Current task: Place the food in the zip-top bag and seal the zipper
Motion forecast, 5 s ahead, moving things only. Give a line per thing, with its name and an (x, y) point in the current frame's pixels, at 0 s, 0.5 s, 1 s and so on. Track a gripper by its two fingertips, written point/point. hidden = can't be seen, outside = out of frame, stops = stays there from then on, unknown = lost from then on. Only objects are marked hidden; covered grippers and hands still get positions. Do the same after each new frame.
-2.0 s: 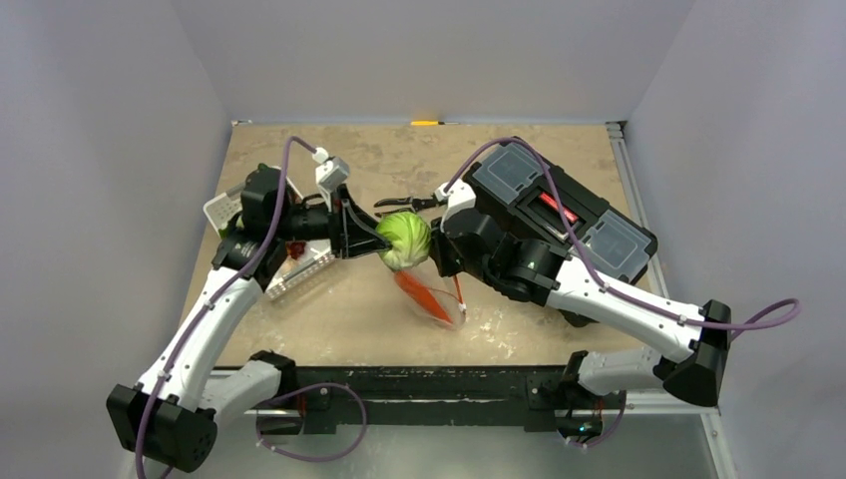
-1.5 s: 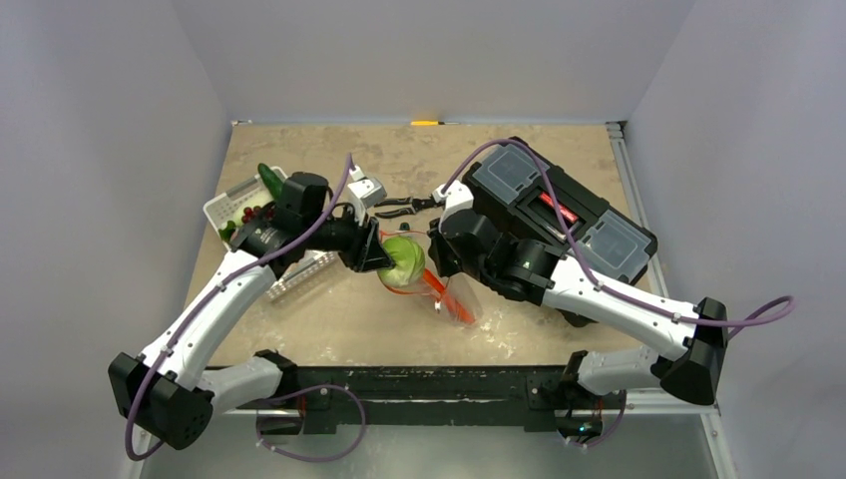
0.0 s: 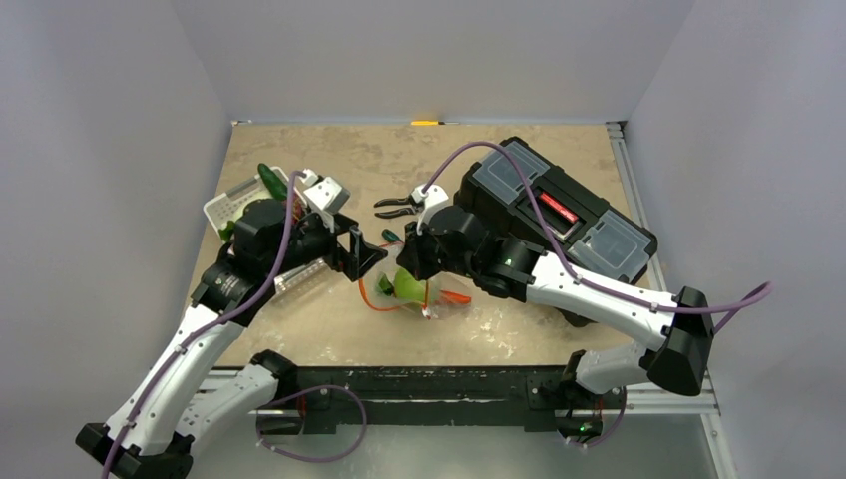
green cabbage: (411, 284) (415, 290) (424, 294) (440, 295) (441, 296) (435, 305) (440, 301) (434, 303) (435, 301) (437, 297) (445, 303)
orange carrot: (439, 294) (411, 286) (399, 283) (413, 286) (415, 287) (409, 292) (414, 291) (407, 291) (410, 290) (410, 284) (416, 293)
light red grape bunch: (293, 209) (288, 214) (283, 218) (280, 222) (280, 222) (279, 226) (290, 199) (353, 197) (399, 259) (418, 249) (408, 286)
robot's left gripper: (358, 224)/(386, 250) (323, 268)/(353, 274) (269, 232)/(312, 218) (259, 209)/(299, 201) (261, 210)/(296, 206) (275, 221)/(288, 219) (288, 200)/(290, 200) (363, 183)/(364, 184) (394, 251)/(394, 253) (409, 245)/(409, 249) (407, 237)/(407, 267)
robot's right gripper: (398, 260)/(400, 259) (401, 255)/(403, 254) (419, 246)/(421, 245) (430, 250)/(432, 249) stops

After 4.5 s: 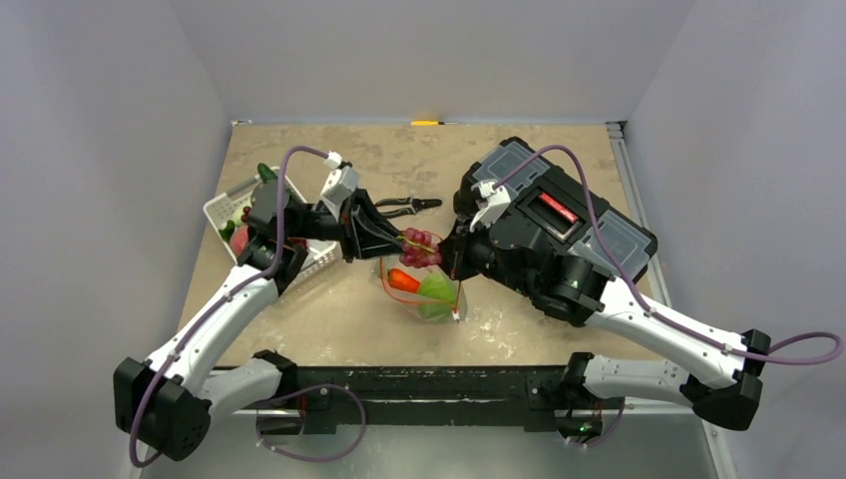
green cabbage: (438, 296) (446, 304) (452, 306) (453, 307) (450, 311) (454, 307) stops
orange carrot: (410, 283) (417, 293) (426, 295) (427, 296) (426, 300) (429, 298) (426, 298) (426, 299) (426, 298) (423, 298) hidden
light red grape bunch: (419, 247) (409, 287) (416, 291) (417, 292) (415, 295) (418, 294) (414, 294) (414, 295) (415, 294) (411, 294) hidden
dark purple grape bunch: (275, 232) (276, 232) (280, 231) (282, 230) (282, 230) (283, 231) (285, 228) (288, 219) (310, 206) (412, 242) (410, 296)
robot's left gripper: (411, 244)/(410, 248) (403, 234)/(405, 263) (287, 181)/(327, 183) (239, 225)/(267, 202) (270, 238)/(289, 215) (283, 239)/(298, 217) (289, 232)/(295, 225) (285, 220)/(286, 217) (297, 178)/(299, 177) (388, 236)/(387, 240) (411, 275)/(411, 278)

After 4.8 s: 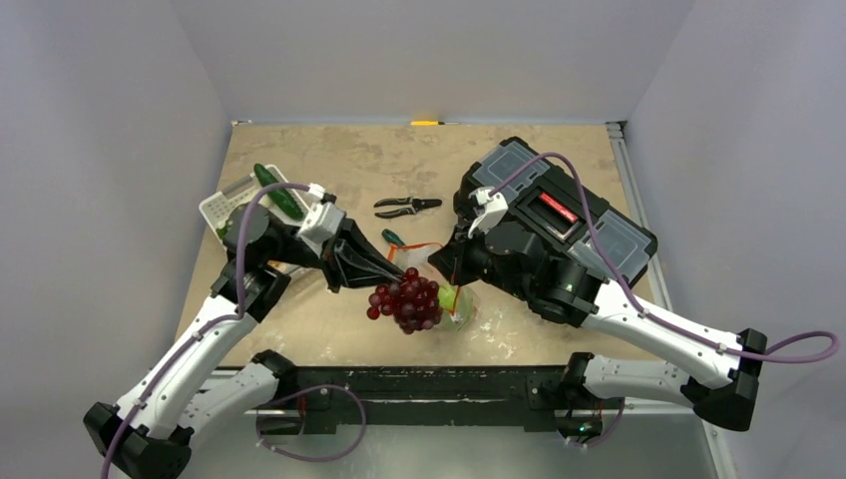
green cabbage: (451, 306) (457, 302) (445, 309) (446, 310) (462, 299) (459, 301) (459, 302) (447, 301) (435, 299) (427, 297) (429, 293)
clear zip-top bag with orange zipper: (428, 287) (437, 284) (431, 288) (426, 287) (436, 290) (435, 291) (437, 291) (428, 287) (419, 282) (412, 279) (412, 281)
light red grape bunch: hidden hidden (412, 306) (414, 305) hidden hidden hidden hidden hidden (397, 271) (404, 267)
dark purple grape bunch: (407, 300) (416, 287) (401, 275) (405, 273) (419, 303) (414, 311) (418, 312) (417, 299) (417, 285) (414, 296) (411, 295)
robot's left gripper: (403, 275)/(402, 279) (412, 262)/(412, 265) (394, 252)/(394, 255) (406, 245)/(407, 248) (392, 221)/(409, 253) (363, 276)/(377, 282) (387, 311)/(396, 313) (398, 322)/(400, 323) (392, 289)/(393, 289) (379, 278)/(380, 278) (376, 282)/(377, 282)
robot's right gripper: (430, 257)/(431, 256) (427, 258)/(429, 258) (424, 259)/(426, 259) (424, 259)/(425, 258) (424, 262)/(426, 262) (424, 262)/(426, 262) (427, 262)/(428, 261) (427, 263)/(429, 262) (426, 239)/(428, 239) (434, 249)/(435, 249) (437, 254)/(439, 253)

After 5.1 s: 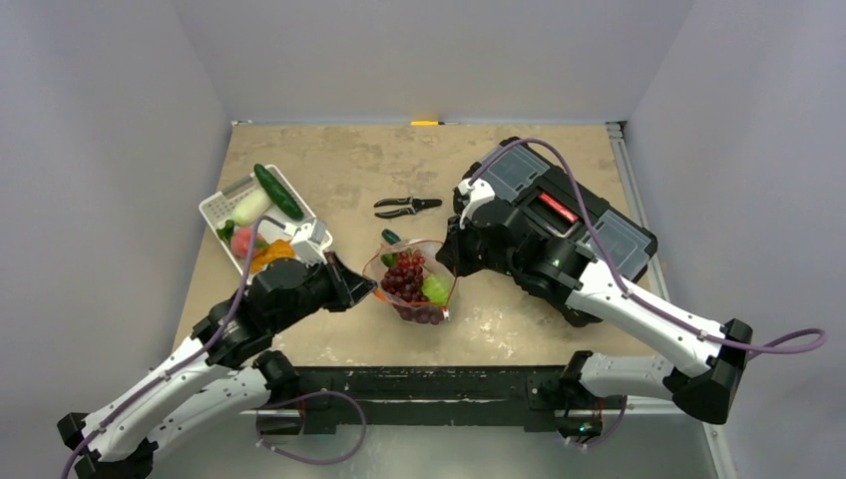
green cabbage: (431, 291) (466, 294) (469, 294) (471, 291) (472, 292) (472, 292) (472, 292) (471, 292) (468, 292) (462, 293) (459, 294)
clear zip-top bag with orange zipper: (412, 282) (440, 287) (442, 287) (448, 289) (449, 291) (449, 291) (448, 291) (446, 291) (442, 288) stops
light red grape bunch: (407, 266) (437, 270) (440, 271) (440, 272) (441, 273) (442, 274) (442, 274) (441, 274) (438, 273) stops
dark purple grape bunch: (411, 292) (435, 298) (436, 299) (440, 301) (440, 303) (440, 304) (439, 303) (438, 303) (435, 301) (431, 302) (433, 311)
dark green cucumber: (278, 192) (278, 192) hidden (278, 192) (278, 192) (280, 196) (283, 203) (288, 193) (321, 174) (382, 214) (415, 272)
robot's left gripper: (374, 282)/(375, 282) (326, 246)/(362, 266) (261, 228)/(309, 232) (254, 217)/(288, 197) (268, 201)/(285, 188) (271, 205)/(289, 189) (276, 210)/(288, 196) (273, 202)/(283, 191) (329, 157)/(338, 152) (370, 208)/(379, 218) (417, 264)/(428, 281)

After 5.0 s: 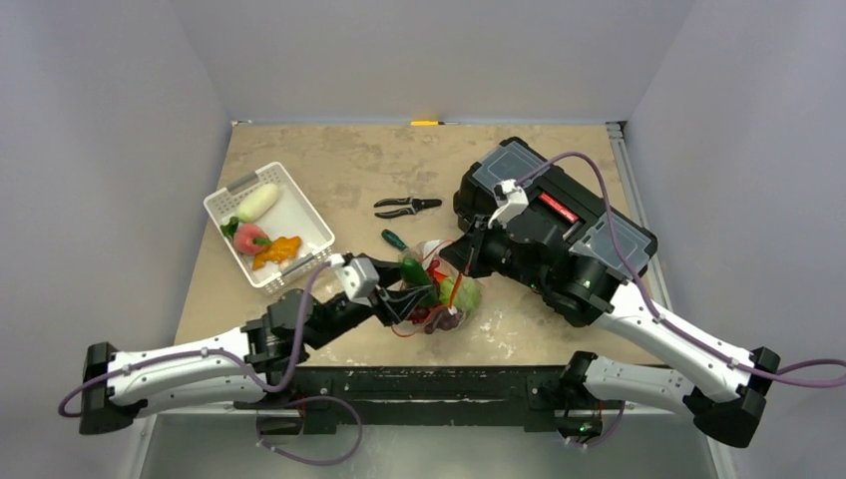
light red grape bunch: (434, 270) hidden hidden hidden (435, 278) (430, 279) (422, 274) (416, 270) (410, 274) (412, 273) (431, 271)
dark green cucumber: (418, 277) (429, 273) (425, 285) (422, 310) (418, 318) (419, 317) (430, 300) (435, 287) (434, 290) (431, 292) (440, 292)
robot's left gripper: (421, 265)/(432, 281) (431, 258)/(444, 274) (414, 244)/(443, 283) (392, 257)/(423, 291) (386, 296)/(399, 302) (403, 308)/(407, 310) (406, 292)/(407, 292) (396, 286)/(396, 286) (394, 284)/(395, 284) (396, 289)/(397, 288) (375, 273)/(399, 273)
robot's right gripper: (441, 251)/(443, 251) (444, 251)/(445, 250) (445, 251)/(447, 251) (443, 253)/(445, 253) (442, 255)/(443, 255) (441, 256)/(442, 256) (448, 230)/(450, 229) (461, 239)/(463, 239) (457, 243)/(459, 242) (453, 241)/(455, 241) (450, 243)/(452, 243)

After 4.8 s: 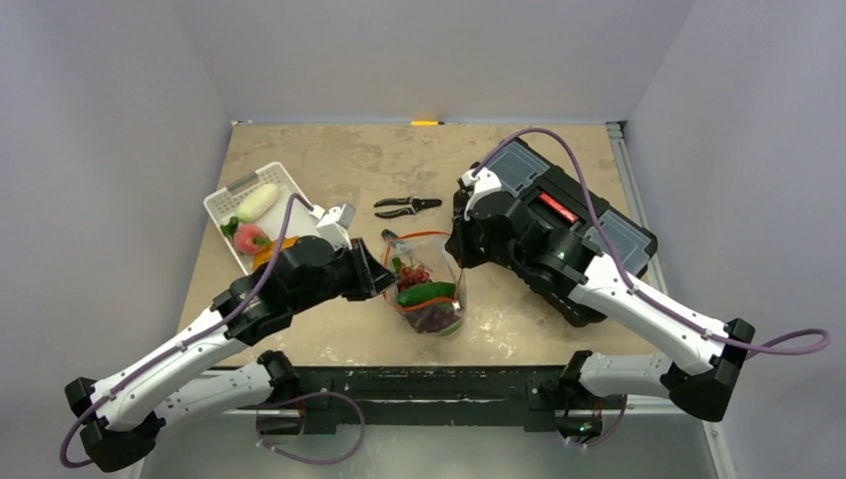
green cabbage: (439, 296) (506, 289) (488, 309) (481, 304) (480, 303) (480, 303) (471, 302) (465, 303) (466, 309) stops
clear zip-top bag with orange zipper: (424, 282) (473, 282) (456, 294) (449, 288) (447, 287) (447, 287) (441, 289) (438, 292) (442, 292) (440, 291) (434, 290)
orange carrot: hidden hidden (486, 291) hidden hidden hidden (448, 279) (448, 280) hidden hidden hidden
light red grape bunch: (414, 275) (466, 262) (451, 278) (446, 271) (446, 270) (446, 270) (439, 274) (438, 275) hidden hidden hidden
dark purple grape bunch: (432, 315) (477, 295) (456, 312) (451, 306) (449, 304) (449, 305) (445, 310) (441, 315) (437, 313) (433, 310) (428, 308)
dark green cucumber: (427, 294) (468, 287) (450, 304) (444, 296) (443, 294) (443, 295) (439, 298) (436, 303) (442, 299) (442, 294) (438, 291)
pink peach: (251, 239) (251, 239) hidden (251, 239) (254, 239) (259, 236) (330, 219) (404, 266) (420, 284) (423, 274) (431, 266)
robot's left gripper: (392, 276)/(397, 276) (341, 251)/(381, 260) (280, 249)/(317, 234) (234, 231)/(274, 216) (235, 240)/(266, 228) (244, 242)/(268, 233) (312, 198)/(336, 196) (409, 264)/(409, 293) (414, 274)/(420, 301) (412, 265)/(423, 289) (420, 256)/(437, 277)
robot's right gripper: (447, 245)/(449, 244) (472, 245)/(474, 245) (450, 254)/(451, 254) (451, 250)/(453, 249) (450, 252)/(452, 251) (450, 252)/(452, 252) (446, 252)/(448, 252) (445, 255)/(447, 255) (442, 256)/(444, 256) stops

